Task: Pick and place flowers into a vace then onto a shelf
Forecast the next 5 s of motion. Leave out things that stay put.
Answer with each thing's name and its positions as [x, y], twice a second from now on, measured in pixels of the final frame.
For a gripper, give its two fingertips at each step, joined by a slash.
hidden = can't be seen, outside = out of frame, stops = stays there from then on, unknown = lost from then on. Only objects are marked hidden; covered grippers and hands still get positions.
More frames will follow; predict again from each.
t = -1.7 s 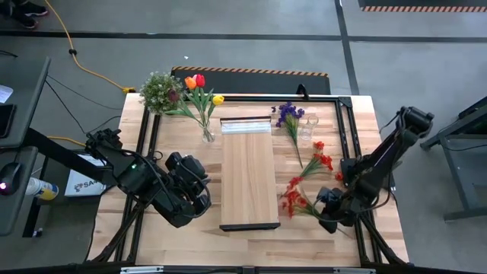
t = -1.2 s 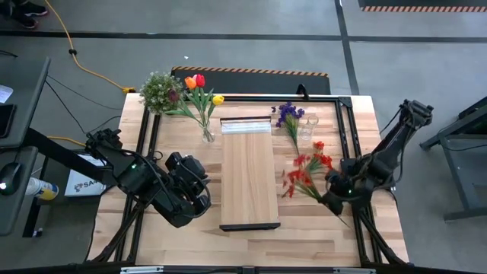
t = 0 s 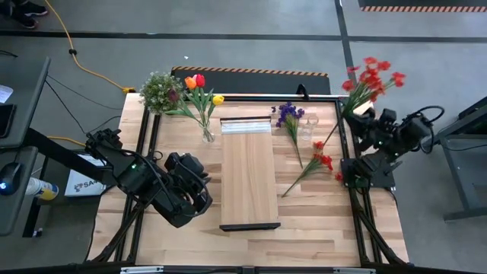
red flower bunch: [364, 93] [392, 72] [420, 50] [431, 43] [393, 69] [369, 75] [348, 76] [332, 77] [327, 82] [326, 87] [326, 91]
robot's left gripper: [207, 175]/[211, 179] [209, 170]/[212, 174] [209, 166]/[213, 170] stops
robot's right gripper: [343, 113]/[343, 113] [366, 88]/[367, 88] [386, 67]/[387, 67] [391, 63]/[391, 63] [364, 82]/[365, 82] [350, 87]/[350, 87] [325, 88]/[325, 88] [319, 90]/[319, 90] [318, 95]/[318, 95] [315, 101]/[316, 101] [314, 106]/[315, 106]

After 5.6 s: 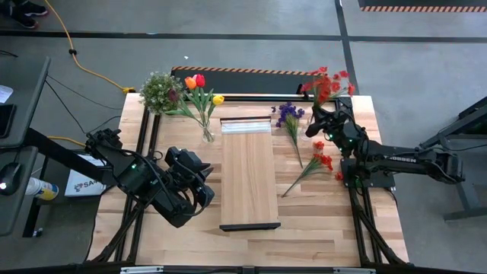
red flower bunch: [324, 94] [317, 100] stops
robot's right gripper: [312, 107]/[314, 106] [309, 109]/[315, 106] [310, 112]/[318, 107] [314, 115]/[322, 109] [316, 125]/[322, 118] [321, 140]/[325, 132] [330, 168]/[332, 164] [330, 171]/[332, 168] [318, 176]/[320, 172] [305, 170]/[311, 165] [300, 162]/[308, 157]

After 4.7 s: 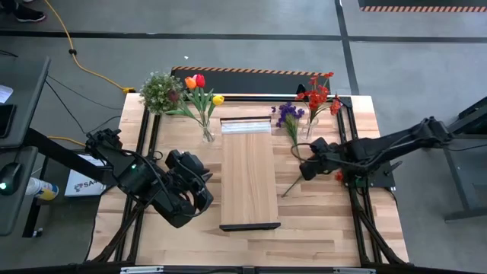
purple flower bunch: [291, 127] [291, 127] [291, 127] [291, 127] [291, 127] [291, 127] [289, 128] [284, 129] [283, 128] [288, 119] [292, 109]
robot's right gripper: [302, 164]/[309, 159] [297, 160]/[305, 155] [295, 156]/[303, 152] [294, 155]/[301, 150] [292, 153]/[299, 148] [291, 152]/[297, 148] [291, 152]/[297, 148] [292, 153]/[295, 151] [293, 149]/[294, 149] [297, 141]/[297, 141] [302, 136]/[302, 136]

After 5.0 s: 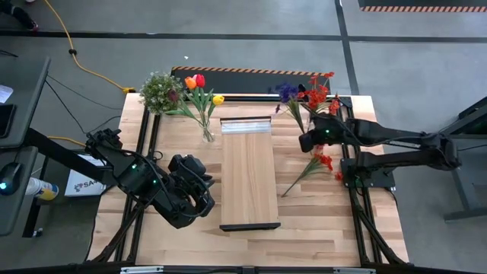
purple flower bunch: [292, 109] [293, 103] [311, 89] [339, 73] [356, 70] [373, 67] [368, 71] [358, 78] [359, 80] [360, 81] [355, 81]
robot's right gripper: [302, 136]/[302, 136] [301, 137]/[301, 137] [305, 128]/[306, 128] [328, 112]/[328, 112] [346, 99]/[346, 99] [356, 95]/[357, 94] [355, 101]/[355, 101] [337, 107]/[338, 107] [333, 109]/[333, 109] [334, 105]/[334, 105] [329, 103]/[329, 103]

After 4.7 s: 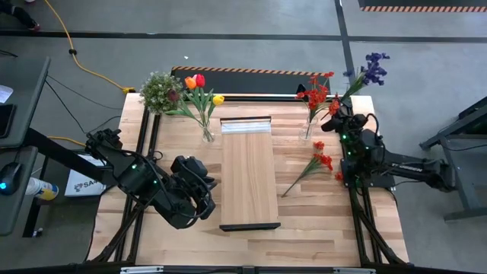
red flower bunch: [317, 100] [316, 100] [316, 100] [316, 100] [314, 104] [312, 105] [310, 105] [308, 107] stops
purple flower bunch: [360, 82] [351, 81] [344, 80] [337, 81] [328, 84] [326, 86] [326, 88] [323, 90] [321, 92] stops
robot's right gripper: [332, 105]/[333, 105] [327, 102]/[328, 102] [322, 103]/[322, 103] [318, 105]/[318, 105] [313, 108]/[314, 108] [313, 109]/[314, 108] [312, 109]/[314, 108] [311, 109]/[316, 107] [311, 110]/[318, 107] [311, 110]/[318, 107] [315, 112]/[321, 109]

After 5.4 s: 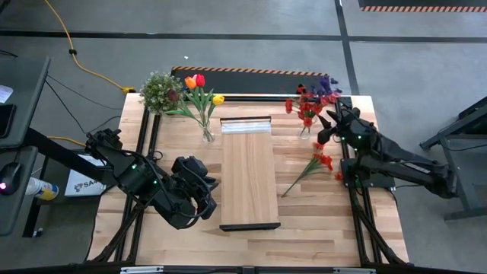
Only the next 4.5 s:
robot's left gripper: [215, 180]/[218, 184] [216, 180]/[219, 184] [218, 181]/[221, 185] [219, 180]/[222, 185] [219, 181]/[222, 185] [219, 180]/[222, 185] [219, 180]/[222, 184] [214, 182]/[216, 187] [210, 180]/[213, 185] [204, 171]/[207, 176]
robot's right gripper: [318, 116]/[325, 111] [324, 117]/[331, 112] [320, 121]/[325, 115] [312, 136]/[314, 130] [321, 155]/[319, 148] [319, 176]/[314, 170] [337, 191]/[338, 189] [339, 204]/[343, 202] [337, 231]/[340, 226] [334, 232]/[338, 227]

